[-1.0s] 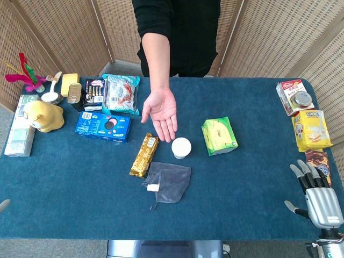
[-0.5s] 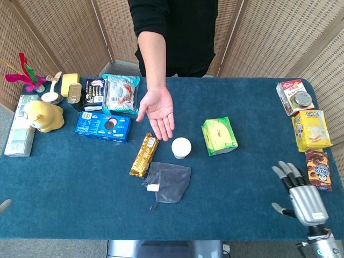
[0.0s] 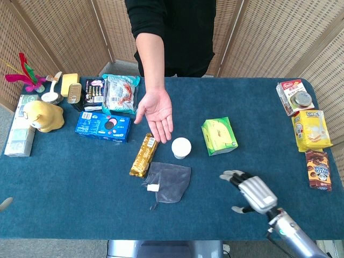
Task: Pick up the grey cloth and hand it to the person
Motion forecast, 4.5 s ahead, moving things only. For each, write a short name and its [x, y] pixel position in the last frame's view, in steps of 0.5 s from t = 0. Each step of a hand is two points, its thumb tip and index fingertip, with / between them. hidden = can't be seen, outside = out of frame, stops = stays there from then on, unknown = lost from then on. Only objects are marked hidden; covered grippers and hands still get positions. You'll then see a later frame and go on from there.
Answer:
grey cloth: [168, 182] [168, 182] [168, 182] [168, 182] [166, 184] [161, 185] [173, 154] [168, 123] [164, 123] [171, 122]
right robot hand: [232, 208]/[220, 177] [200, 203]/[186, 174] [182, 199]/[169, 171] [176, 197]/[163, 169] [170, 192]/[163, 176] [166, 191]/[161, 179] [181, 158]/[177, 143] [178, 127]/[176, 114] [171, 131]/[162, 95] [198, 142]/[191, 101]
human hand: [135, 123]/[159, 141] [135, 122]/[158, 141] [137, 122]/[160, 140] [135, 123]/[158, 141] [134, 123]/[157, 141] [135, 124]/[158, 142] [138, 124]/[159, 140] [146, 125]/[170, 141] [144, 121]/[168, 140] [144, 121]/[168, 139]

